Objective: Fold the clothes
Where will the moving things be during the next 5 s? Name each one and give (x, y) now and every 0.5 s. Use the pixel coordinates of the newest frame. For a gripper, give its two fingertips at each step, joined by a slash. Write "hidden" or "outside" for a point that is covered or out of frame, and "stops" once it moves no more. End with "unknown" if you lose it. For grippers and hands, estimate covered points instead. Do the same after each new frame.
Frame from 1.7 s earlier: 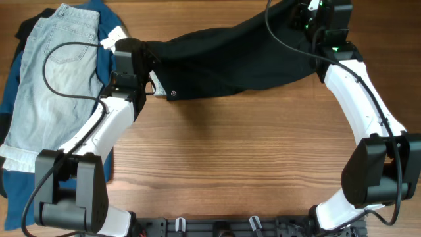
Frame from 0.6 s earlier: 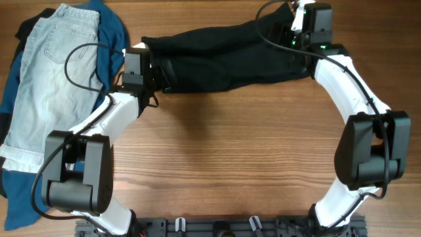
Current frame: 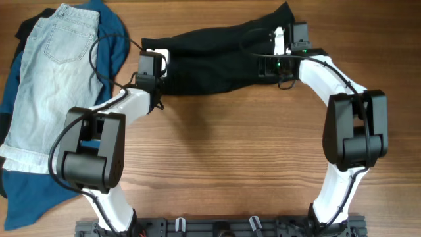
black shorts: (224, 60) (225, 74) (226, 88) (225, 93) (222, 92) (219, 90) stops
robot's left gripper: (157, 80)/(183, 81) (151, 111)/(179, 112) (147, 122)/(176, 120) (133, 103)/(163, 95) (109, 99)/(137, 83) (109, 100)/(137, 84) (121, 111)/(149, 101) (113, 113)/(139, 102) (118, 117)/(144, 107) (133, 113)/(155, 105) (151, 111)/(153, 110)
robot's right gripper: (257, 68)/(279, 69) (260, 97)/(283, 100) (253, 69)/(276, 70) (226, 92)/(234, 90) (214, 76)/(225, 73) (220, 53)/(245, 51) (269, 64)/(292, 66) (280, 79)/(281, 79) stops

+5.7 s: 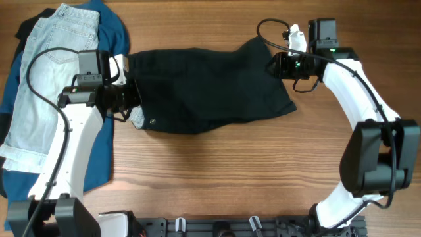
black shorts: (209, 88) (207, 87) (214, 84) (226, 84) (234, 83) (238, 80) (240, 78) (240, 78) (232, 80) (221, 75) (221, 56)
robot's left gripper: (141, 95)/(141, 94) (137, 82)/(137, 82) (159, 65)/(159, 65) (201, 67)/(201, 67) (229, 59)/(229, 59) (242, 58)/(243, 58) (232, 56)/(261, 61) (135, 68)/(166, 60) (127, 71)/(158, 62) stops
robot's right gripper: (267, 68)/(274, 69) (259, 81)/(260, 81) (255, 90)/(255, 90) (255, 90)/(255, 90) (254, 84)/(254, 85) (299, 41)/(299, 41) (298, 48)/(300, 48) (265, 75)/(288, 76) (254, 70)/(274, 70) (242, 80)/(243, 80) (244, 42)/(245, 42)

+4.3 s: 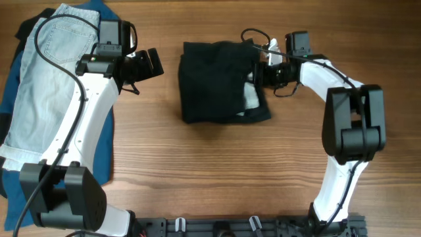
black shorts: (221, 82) (221, 63) (282, 40) (330, 39) (343, 49) (341, 44) (339, 36) stops
robot's right gripper: (243, 78)/(252, 81) (236, 67)/(237, 67) (301, 14)/(301, 14) (366, 22)/(366, 22) (371, 63)/(372, 63) (355, 59)/(355, 60) (354, 43)/(354, 64) (363, 16)/(385, 39) (338, 42)/(367, 48) (303, 83)/(339, 77) (290, 124)/(322, 118)

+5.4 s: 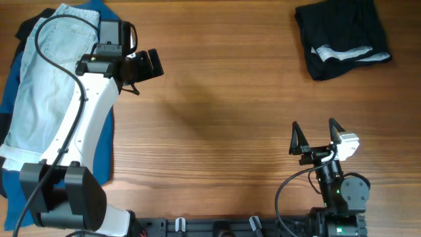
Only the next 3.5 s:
robot's left gripper: (127, 74)/(158, 65) (127, 74)/(158, 65) (112, 63)/(146, 54) (115, 117)/(146, 115) (114, 129)/(144, 125) (111, 126)/(142, 124) stops

